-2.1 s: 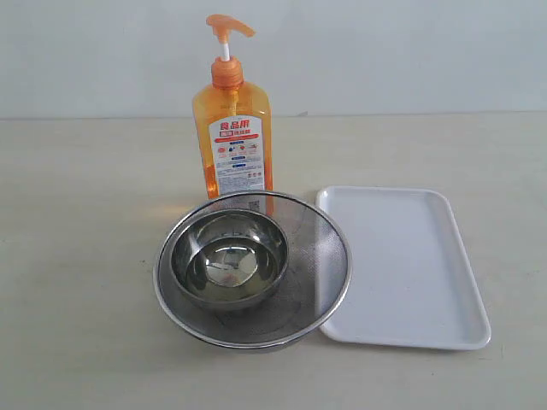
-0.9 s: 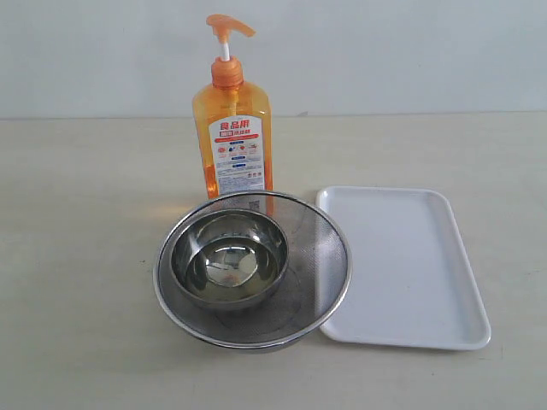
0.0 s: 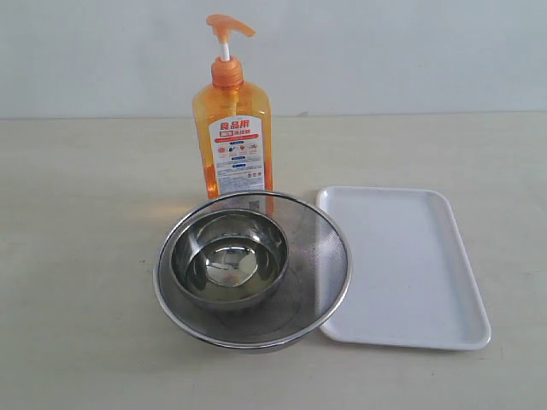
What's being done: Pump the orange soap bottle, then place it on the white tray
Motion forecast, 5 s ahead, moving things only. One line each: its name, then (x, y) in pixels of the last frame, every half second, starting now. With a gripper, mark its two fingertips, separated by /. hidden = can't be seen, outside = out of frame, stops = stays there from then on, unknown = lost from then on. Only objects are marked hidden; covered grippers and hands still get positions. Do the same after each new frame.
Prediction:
orange soap pump bottle: (234, 130) (234, 130) (234, 130) (234, 130) (234, 130) (234, 130) (235, 130) (239, 128) (244, 126) (255, 126) (262, 126)
robot's left gripper: outside outside outside (29, 70)/(35, 72) (116, 138)/(158, 154) (164, 117)/(193, 140) (182, 101)/(207, 122) (207, 103)/(229, 123) (208, 96)/(230, 117) (221, 109)/(223, 111) (195, 86)/(196, 88)

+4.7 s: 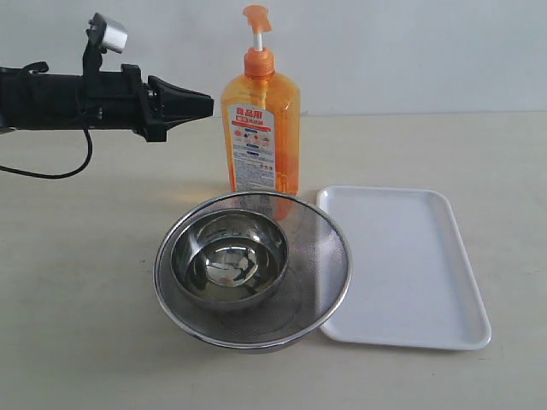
orange soap pump bottle: (262, 126) (262, 126) (262, 126) (262, 126) (262, 126) (262, 126) (262, 126) (262, 126) (260, 123) (254, 117) (229, 99)
robot's left gripper: (212, 104)/(213, 106) (192, 80)/(194, 81) (187, 61)/(212, 85) (222, 55)/(239, 83) (241, 41)/(266, 72) (248, 37)/(275, 69) (248, 42)/(276, 72) (259, 50)/(283, 78) (265, 43)/(282, 65) (265, 44)/(278, 59) (247, 32)/(261, 46)

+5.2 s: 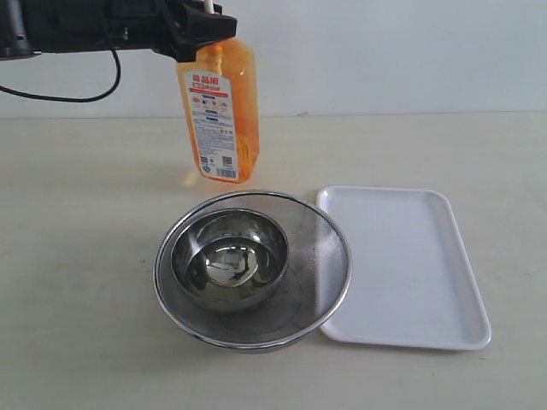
orange soap pump bottle: (220, 92) (153, 70) (109, 93) (94, 147) (85, 205) (81, 229) (82, 229) (82, 230) (83, 232) (65, 221) (51, 216)
robot's left gripper: (222, 10)/(236, 22) outside outside/(115, 2) (72, 48)/(94, 64) (64, 125)/(85, 140) (61, 134)/(82, 150) (49, 123)/(91, 153) (61, 144)/(82, 161) (60, 142)/(80, 154) (35, 131)/(59, 140) outside/(23, 121)

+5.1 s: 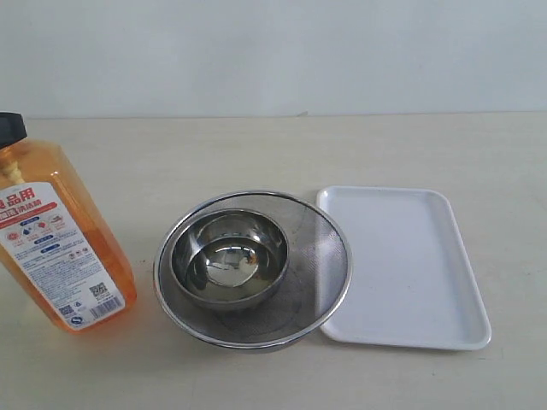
orange soap pump bottle: (48, 215) (52, 205) (64, 193) (75, 184) (73, 189) (89, 201) (87, 201) (95, 202) stops
robot's left gripper: outside/(18, 123) (2, 111)/(28, 109) (16, 101)/(42, 99) (26, 90)/(59, 87) (9, 104)/(45, 97) (40, 122)/(76, 115) (47, 120)/(83, 116) (31, 108)/(102, 108) outside/(64, 103) outside/(54, 193) (8, 228)/(73, 255)

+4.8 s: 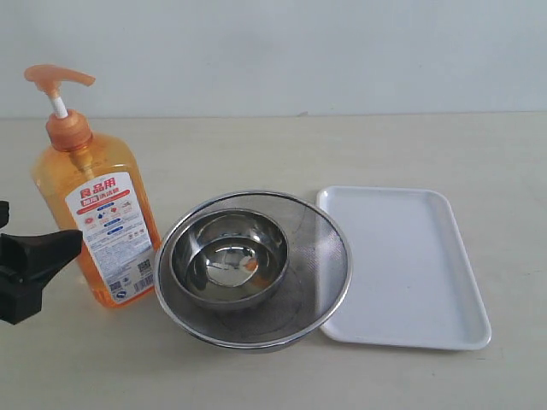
robot's left gripper: (8, 214)/(74, 240) (7, 238)/(72, 265) (19, 235)/(82, 262) (55, 246)/(111, 282) (49, 222)/(108, 267) (39, 257)/(96, 298) (33, 248)/(90, 291) (34, 238)/(89, 270) outside/(69, 236) (21, 193)/(94, 223) (40, 168)/(111, 195)

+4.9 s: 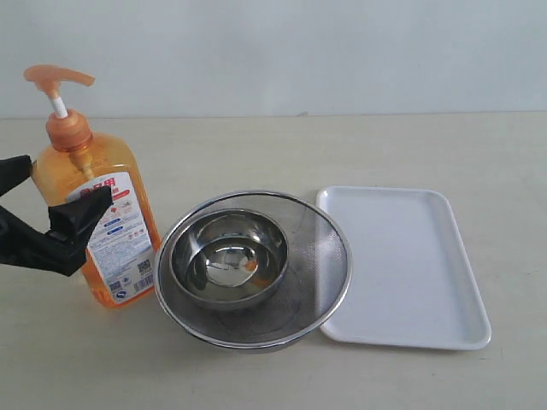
orange soap pump bottle: (95, 202) (98, 200) (94, 202) (70, 225) (80, 230) (84, 231) (84, 231) (84, 231) (86, 228) (87, 223) (85, 217)
robot's left gripper: (32, 167)/(105, 195) (66, 170)/(128, 194) (61, 177)/(117, 197) (35, 207)/(90, 219) (47, 210)/(101, 224) (52, 211)/(108, 229) (43, 214)/(110, 233) (64, 219)/(126, 240) (66, 219)/(128, 238) (71, 204)/(133, 222) (78, 198)/(127, 215)

